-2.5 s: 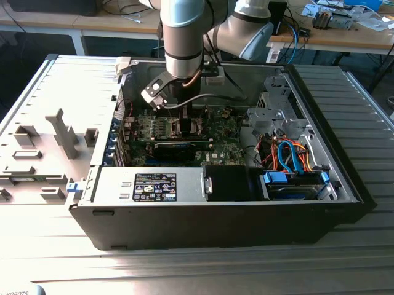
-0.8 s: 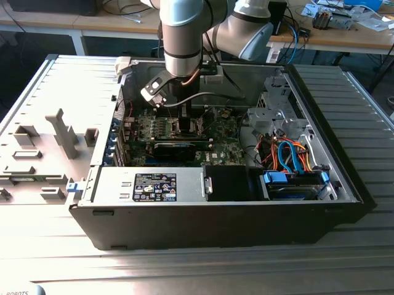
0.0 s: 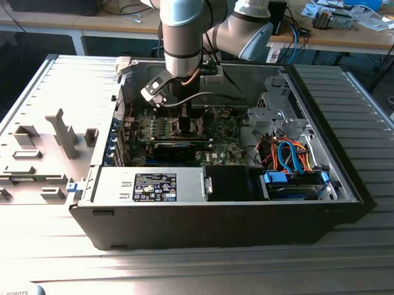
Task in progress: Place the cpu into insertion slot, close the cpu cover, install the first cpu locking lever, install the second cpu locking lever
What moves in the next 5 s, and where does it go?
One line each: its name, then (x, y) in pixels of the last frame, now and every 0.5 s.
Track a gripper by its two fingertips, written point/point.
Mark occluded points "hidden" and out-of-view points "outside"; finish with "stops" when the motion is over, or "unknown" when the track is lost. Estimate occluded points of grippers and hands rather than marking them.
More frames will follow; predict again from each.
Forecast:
gripper: (186, 134)/(185, 123) (186, 134)/(186, 123) (186, 135)/(185, 122) (186, 132)/(186, 119) (186, 128)/(186, 115) (186, 125)/(186, 118) (186, 118)/(186, 118) (186, 113)/(186, 113) (187, 110)/(187, 110) (195, 106)/(195, 106) (197, 106)/(197, 106)

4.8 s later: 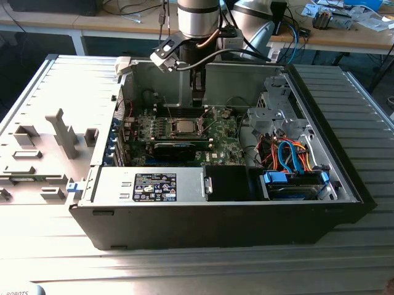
gripper: (197, 106)/(197, 106) (198, 106)/(198, 106) (200, 106)/(200, 106) (201, 106)/(201, 106) (203, 107)/(203, 106) (204, 107)/(204, 107) (205, 107)/(205, 107) stops

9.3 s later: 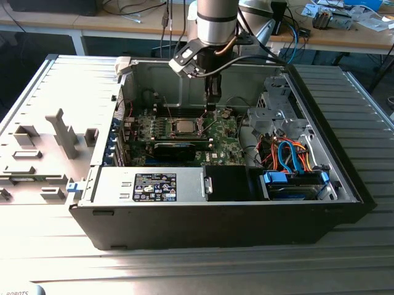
gripper: (210, 110)/(210, 110) (210, 111)/(210, 110) (210, 111)/(210, 111) (213, 111)/(213, 111) (216, 111)/(216, 111) (218, 111)/(218, 110) (219, 111)/(219, 110) (220, 111)/(220, 110) stops

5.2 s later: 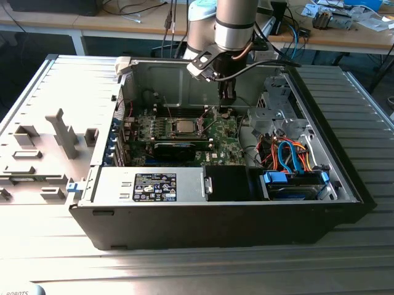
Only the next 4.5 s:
metal CPU socket cover: (208, 119) (208, 119) (207, 118) (205, 118) (204, 118) (203, 117) (203, 117) (201, 117) (198, 118) (190, 123)
gripper: (223, 112)/(223, 112) (222, 112)/(222, 112) (219, 112)/(219, 112) (217, 112)/(217, 112) (215, 112)/(215, 112) (214, 112)/(214, 112) (213, 112)/(213, 112) (210, 112)/(210, 112) (208, 112)/(208, 112) (205, 112)/(205, 112)

